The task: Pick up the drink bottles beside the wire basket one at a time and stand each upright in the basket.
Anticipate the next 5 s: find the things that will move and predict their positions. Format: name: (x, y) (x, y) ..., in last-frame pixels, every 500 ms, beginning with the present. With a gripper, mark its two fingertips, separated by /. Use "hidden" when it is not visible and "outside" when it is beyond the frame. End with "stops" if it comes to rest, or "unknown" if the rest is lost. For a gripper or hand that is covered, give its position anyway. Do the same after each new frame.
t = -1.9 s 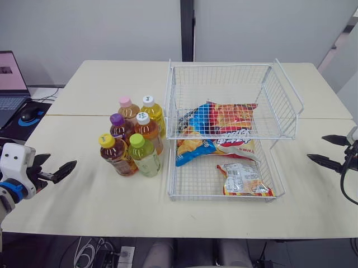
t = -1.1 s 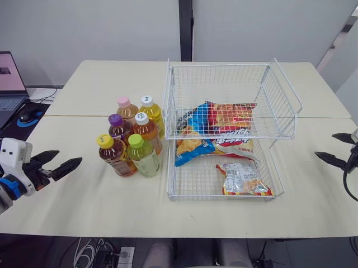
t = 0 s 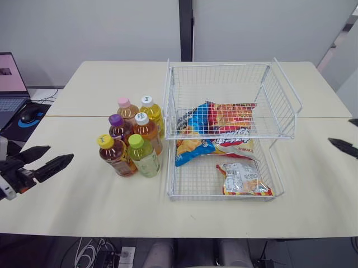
iced tea bottle with yellow cap: (119, 156) (119, 156) (120, 155) (120, 155) (120, 155) (120, 155) (120, 155) (118, 157) (107, 134) (87, 72) (135, 33)
left gripper: (51, 147)/(74, 155) (50, 153)/(73, 161) (51, 158)/(76, 168) (53, 158)/(78, 168) (76, 142)/(101, 153) (91, 129)/(119, 138) (101, 127)/(128, 134) (103, 130)/(122, 135) (92, 103)/(105, 105) (66, 29)/(75, 30) outside
right gripper: (348, 120)/(328, 139) (328, 61)/(320, 93) (254, 88)/(255, 122) (225, 97)/(233, 135) (225, 102)/(233, 141) (225, 103)/(234, 143) (223, 104)/(232, 144) (224, 102)/(233, 142) (229, 96)/(237, 136) (239, 87)/(246, 125) (259, 80)/(261, 118)

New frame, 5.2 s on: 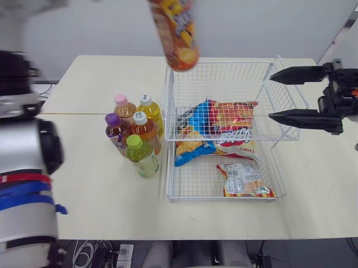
iced tea bottle with yellow cap: (172, 23) (255, 42) (254, 53) (253, 63) (250, 67) (251, 68) (254, 68) stops
left gripper: outside (281, 0)/(287, 0) (279, 0)/(289, 2) (276, 0)/(291, 4) (210, 0)/(226, 6) (133, 42)/(153, 49) (57, 93)/(83, 103) (63, 105)/(90, 113) (90, 106)/(117, 113) (113, 108)/(137, 114) (117, 111)/(131, 115)
right gripper: (269, 78)/(268, 116) (314, 70)/(303, 106) (322, 67)/(307, 103) (330, 64)/(311, 100) (325, 58)/(307, 94) (288, 68)/(279, 106) (243, 83)/(246, 123) (233, 86)/(239, 127) stops

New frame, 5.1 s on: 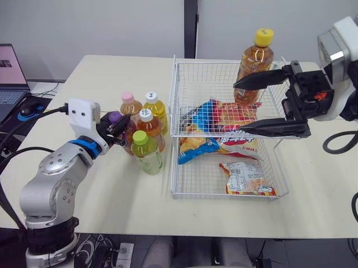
iced tea bottle with yellow cap: (255, 69) (256, 69) (253, 68) (252, 68) (253, 68) (254, 68) (256, 69) (261, 70) (266, 72) (262, 71) (262, 71)
tea bottle with purple cap: (125, 134) (93, 85) (149, 38) (198, 50) (223, 66) (224, 67) (225, 68) (229, 69) (235, 70) (232, 70) (232, 70)
left gripper: (117, 112)/(130, 115) (80, 45)/(93, 51) outside outside (219, 27)/(230, 40) (176, 20)/(192, 36) (134, 14)/(153, 32) (96, 54)/(120, 67) (77, 105)/(105, 111) (110, 91)/(136, 95) (121, 90)/(141, 94)
right gripper: (233, 86)/(239, 128) (249, 75)/(250, 117) (268, 69)/(263, 108) (296, 64)/(284, 102) (311, 62)/(297, 99) (305, 63)/(291, 101) (299, 65)/(286, 103) (268, 76)/(261, 115) (229, 90)/(231, 131) stops

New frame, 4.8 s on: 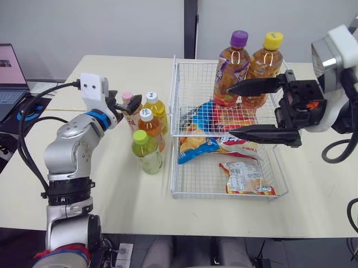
peach drink bottle with pink cap: (134, 114) (133, 113) (121, 100) (89, 67) (125, 30) (181, 31) (195, 58) (196, 65) (195, 65) (201, 66) (201, 66)
left gripper: (117, 90)/(142, 95) (128, 89)/(138, 92) (113, 72)/(124, 75) (76, 27)/(87, 33) outside (189, 0)/(198, 0) (204, 16)/(213, 25) (195, 9)/(213, 25) (112, 32)/(136, 48) (82, 100)/(109, 113) (110, 138)/(135, 149)
right gripper: (226, 91)/(228, 132) (228, 90)/(229, 132) (238, 83)/(236, 125) (253, 74)/(247, 115) (267, 68)/(257, 109) (271, 72)/(259, 111) (279, 69)/(266, 108) (279, 69)/(266, 109) (274, 73)/(263, 113) (258, 98)/(256, 141) (237, 114)/(244, 158)

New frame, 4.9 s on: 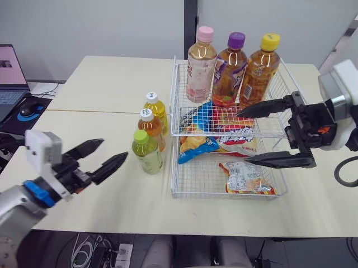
iced tea bottle with yellow cap: (260, 73) (260, 73) (260, 73) (260, 73) (263, 73) (263, 73) (259, 72) (256, 68) (253, 67) (250, 67) (250, 67)
green tea bottle with green cap: (147, 152) (147, 152) (148, 152) (149, 152) (134, 131) (135, 60) (201, 60) (249, 82) (255, 82) stops
left gripper: (104, 140)/(128, 152) (134, 130)/(162, 136) (142, 128)/(160, 133) (142, 128)/(156, 131) (130, 101)/(143, 107) outside (264, 35)/(278, 54) (268, 38)/(281, 55) (278, 33)/(294, 50) (270, 26)/(290, 46) (176, 44)/(197, 62)
right gripper: (237, 115)/(243, 159) (237, 111)/(245, 155) (239, 112)/(246, 155) (239, 110)/(247, 154) (243, 101)/(249, 144) (269, 87)/(269, 127) (301, 81)/(295, 120) (320, 82)/(310, 120) (324, 82)/(312, 121) (322, 80)/(309, 120) (314, 74)/(302, 116)

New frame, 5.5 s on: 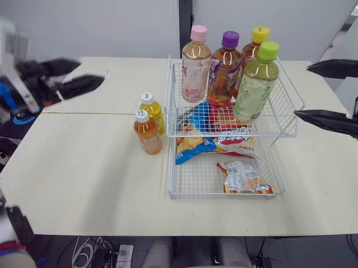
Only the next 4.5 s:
orange drink bottle with white cap: (148, 132) (150, 132) (152, 131) (152, 131) (152, 131) (152, 133) (149, 113) (142, 59) (171, 42) (225, 82)
left gripper: (81, 63)/(105, 79) (88, 94)/(113, 106) (95, 126)/(121, 133) (128, 109)/(155, 114) (138, 109)/(164, 114) (142, 111)/(160, 115) (144, 112)/(157, 115) outside outside (235, 38)/(249, 52)
right gripper: (307, 69)/(294, 112) (273, 85)/(267, 130) (239, 101)/(241, 149) (244, 91)/(243, 138) (244, 91)/(243, 138) (246, 92)/(244, 138) (252, 90)/(250, 136) (265, 85)/(261, 130) (277, 81)/(271, 124) (284, 81)/(276, 122)

